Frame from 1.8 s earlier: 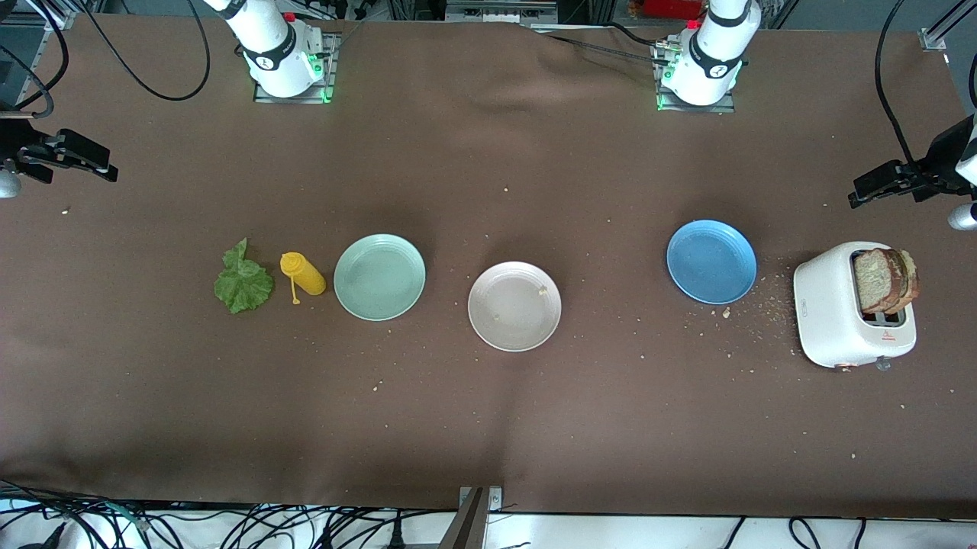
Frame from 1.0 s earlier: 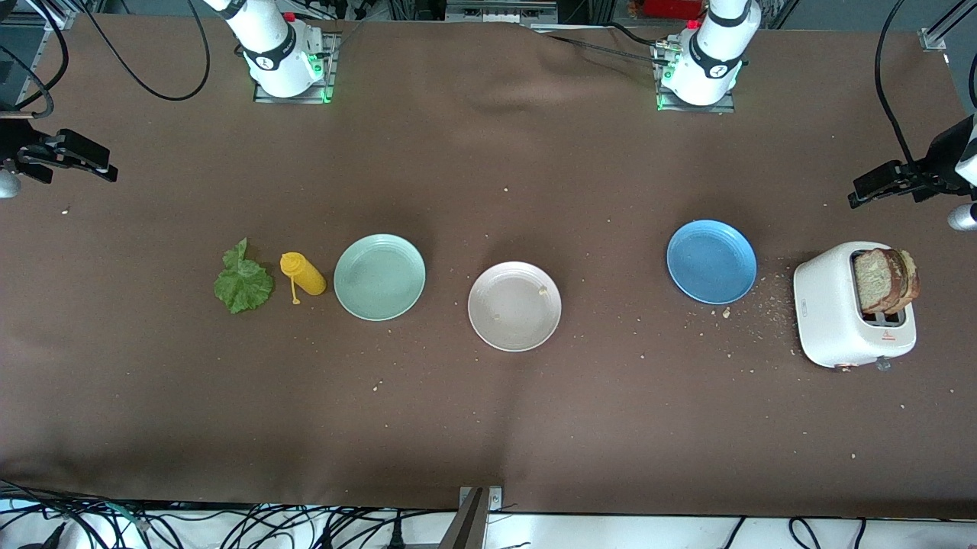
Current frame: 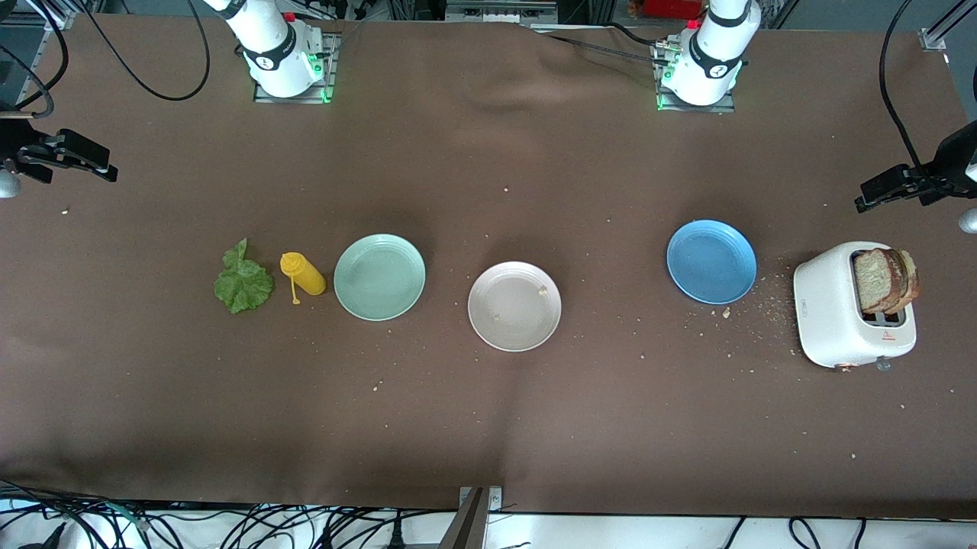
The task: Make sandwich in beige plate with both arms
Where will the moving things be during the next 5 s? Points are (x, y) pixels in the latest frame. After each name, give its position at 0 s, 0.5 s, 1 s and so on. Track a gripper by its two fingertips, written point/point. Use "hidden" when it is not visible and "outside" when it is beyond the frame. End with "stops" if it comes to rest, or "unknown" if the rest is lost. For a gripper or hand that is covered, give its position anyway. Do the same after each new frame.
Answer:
robot's left gripper: (860, 208)/(919, 201) (854, 208)/(914, 202) (853, 208)/(913, 202) (853, 208)/(913, 202) (853, 208)/(913, 202) (853, 208)/(912, 202) (853, 208)/(912, 203) (871, 234)/(929, 232) (875, 272)/(927, 268) (858, 278)/(908, 274) (860, 279)/(908, 275)
robot's right gripper: (52, 178)/(112, 177) (52, 178)/(112, 177) (52, 178)/(112, 177) (52, 178)/(112, 177) (45, 178)/(106, 177) (54, 175)/(114, 173) (66, 179)/(124, 178) (76, 191)/(132, 186) (109, 243)/(153, 218) (168, 267)/(186, 227) (219, 277)/(222, 234)

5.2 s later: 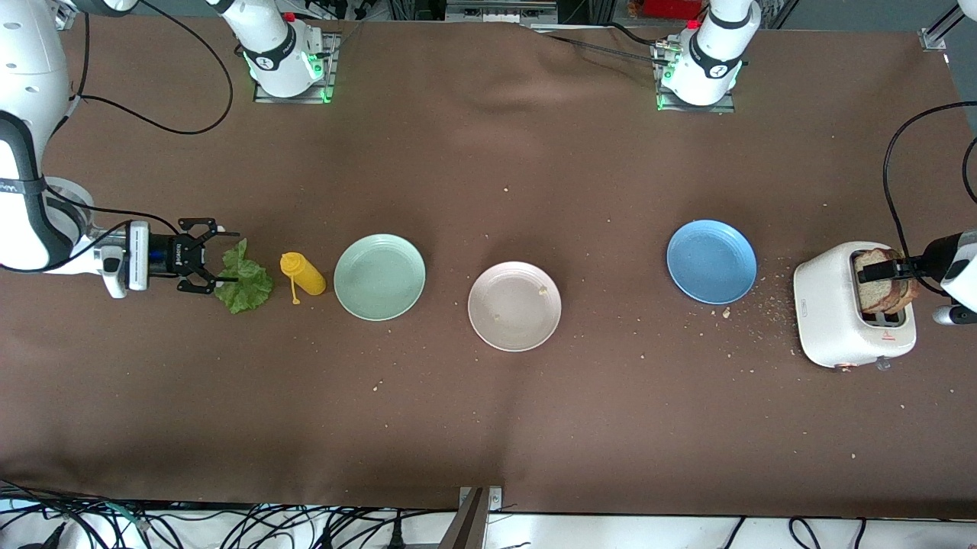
yellow mustard bottle: (304, 274) (304, 274) (304, 274) (304, 274) (302, 272) (300, 270) (268, 266) (232, 256) (250, 259) (284, 271) (319, 278)
bread slice: (876, 281) (876, 281) (876, 281) (875, 279) (870, 285) (865, 292) (707, 290) (580, 296) (514, 293) (501, 294) (509, 299)
robot's left gripper: (862, 279)/(910, 275) (855, 284)/(903, 280) (848, 291)/(892, 288) (871, 283)/(880, 283) (889, 286)/(893, 286) (893, 289)/(897, 289) (719, 289)/(723, 290) (581, 299)/(584, 299) (520, 292)/(523, 292) (506, 293)/(508, 293) (513, 304)/(538, 305)
robot's right gripper: (237, 278)/(239, 236) (263, 279)/(263, 239) (275, 284)/(276, 244) (289, 291)/(291, 252) (308, 285)/(308, 251) (306, 276)/(306, 262) (272, 264)/(272, 261) (237, 255)/(236, 252) (250, 256)/(249, 253) (283, 270)/(282, 266) (310, 278)/(309, 274)

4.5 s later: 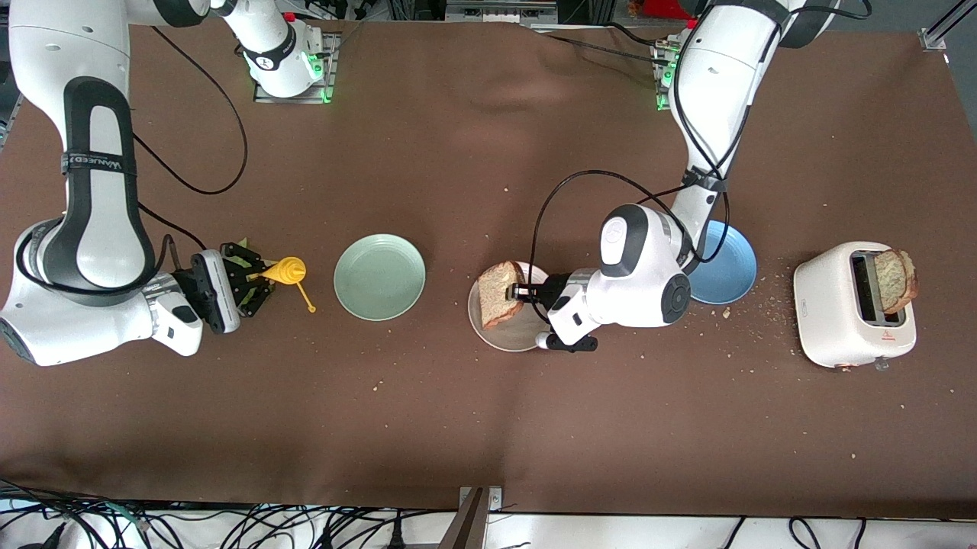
yellow mustard bottle: (284, 271) (319, 278) (355, 284) (397, 285) (403, 262) (436, 250) (430, 250) (405, 257) (385, 273) (337, 259) (303, 253)
bread slice: (501, 294) (509, 299) (517, 304) stops
robot's left gripper: (506, 293)/(508, 293) (513, 303)/(538, 305) (595, 337)/(631, 337) (714, 332)/(756, 327) (785, 318)/(831, 314) (801, 303)/(850, 300) stops
robot's right gripper: (283, 270)/(282, 266) (310, 278)/(309, 274) (331, 279)/(331, 275) (372, 281)/(373, 278) (409, 266)/(409, 263) (435, 255)/(435, 252) (430, 258)/(430, 255) (403, 263)/(404, 260) (370, 274)/(371, 270) (335, 259)/(333, 256) (304, 252)/(302, 249)

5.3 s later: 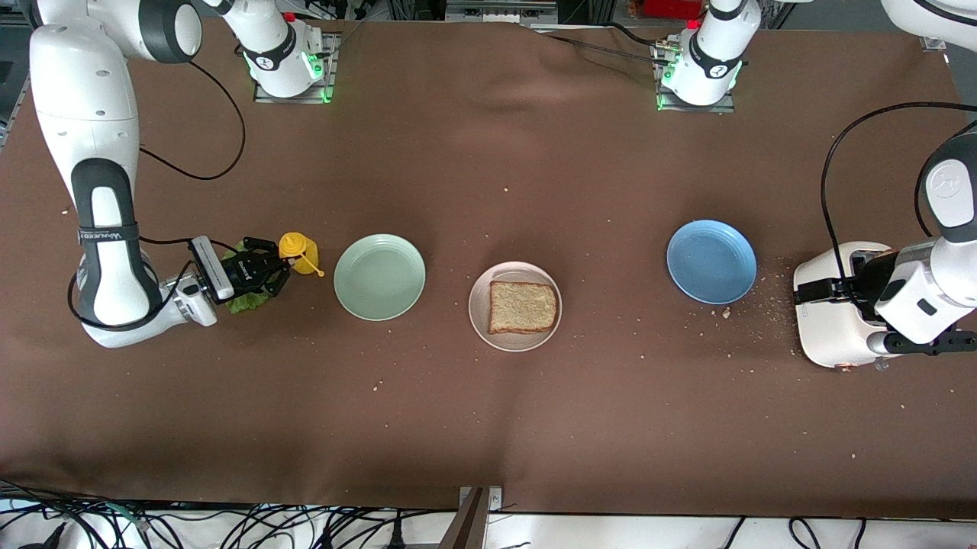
robot's right gripper: (304, 251)/(303, 248) (309, 251)/(308, 249) (310, 263)/(301, 243) (269, 279)/(254, 241) (228, 286)/(221, 245) (190, 291)/(206, 256) (190, 295)/(220, 268) (194, 293)/(225, 270) (204, 293)/(231, 274) (213, 292)/(234, 278) (223, 288)/(225, 287)

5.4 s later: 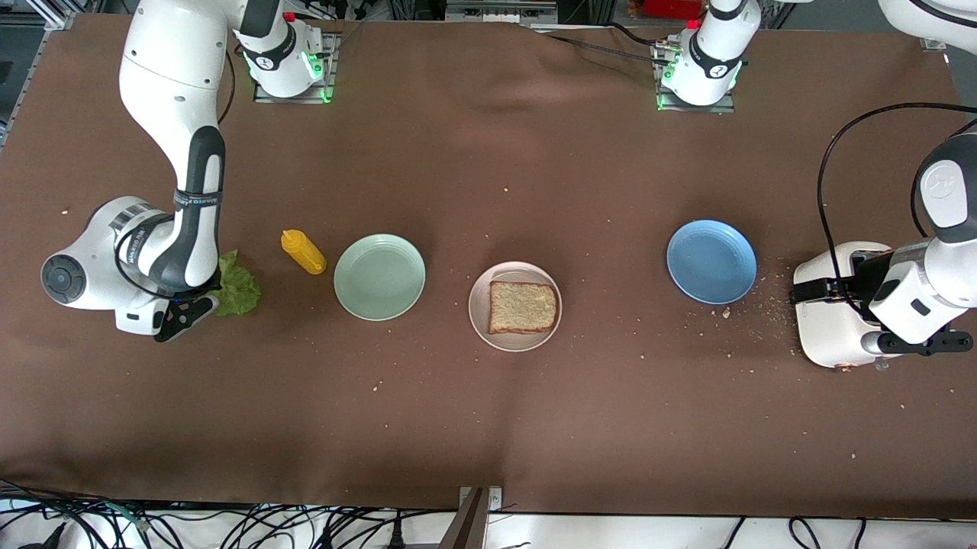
green lettuce leaf: (232, 287) (206, 281) (227, 262) (334, 243) (437, 257) (499, 294) (521, 299) (525, 306) (512, 326) stops
robot's right gripper: (213, 287)/(214, 286) (179, 279)/(180, 278) (196, 259)/(198, 258) (301, 239)/(302, 237) (419, 255)/(420, 253) (474, 291)/(476, 289) (503, 296)/(504, 295) (501, 302)/(513, 288) (463, 294)/(493, 261) (392, 281)/(426, 248) (294, 272)/(337, 242)

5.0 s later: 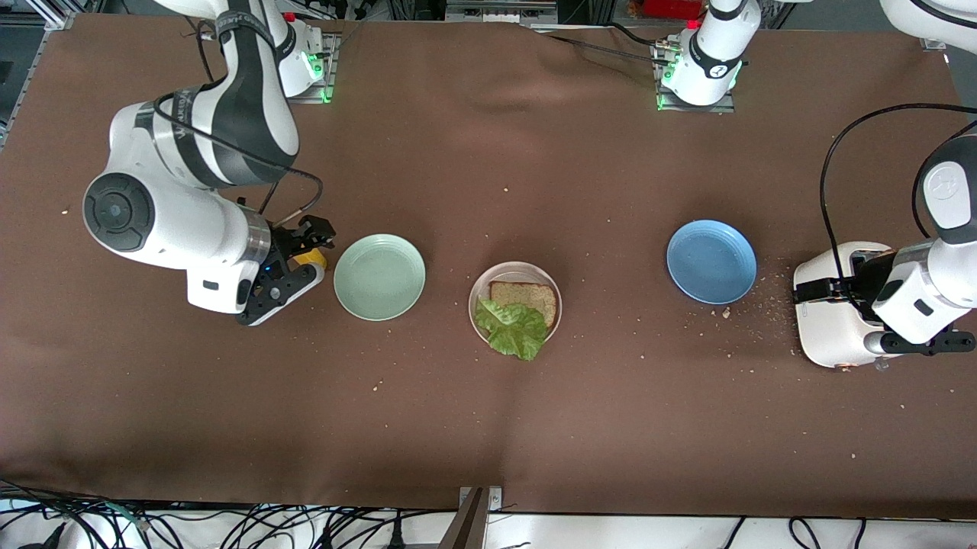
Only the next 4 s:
bread slice: hidden hidden (896, 281) (896, 281) (900, 283) (844, 281) (754, 276) (664, 270) (571, 300)
robot's left gripper: (794, 298)/(845, 298) (877, 296)/(927, 297) (880, 293)/(927, 292) (881, 288)/(902, 287) (894, 290)/(899, 290) (918, 281)/(924, 281) (832, 264)/(837, 265) (678, 271)/(680, 272) (560, 310)/(563, 311)
robot's right gripper: (288, 273)/(331, 244) (240, 258)/(291, 239) (127, 208)/(187, 196) (61, 172)/(124, 171) (57, 186)/(118, 188) (52, 189)/(114, 191) (48, 185)/(109, 188) stops

